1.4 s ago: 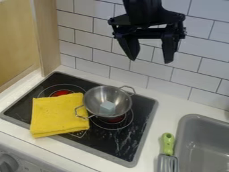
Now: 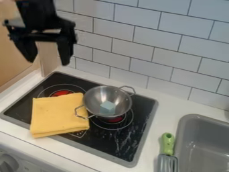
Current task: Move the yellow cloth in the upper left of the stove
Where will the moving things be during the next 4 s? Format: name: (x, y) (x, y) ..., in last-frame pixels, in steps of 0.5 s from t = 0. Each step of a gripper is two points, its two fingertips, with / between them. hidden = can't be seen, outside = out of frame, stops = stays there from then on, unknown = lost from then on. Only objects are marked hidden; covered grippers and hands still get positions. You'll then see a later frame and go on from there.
yellow cloth: (59, 115) (59, 115) (59, 115) (60, 114) (65, 111) (66, 104) (68, 93) (69, 83) (69, 80)
black robot gripper: (31, 62)/(65, 65) (24, 90)/(57, 94) (24, 112)/(54, 116) (29, 121)/(58, 123) (37, 118)/(65, 120) (38, 108)/(66, 111) (41, 96)/(66, 98) (42, 84)/(66, 86) (42, 81)/(67, 82)

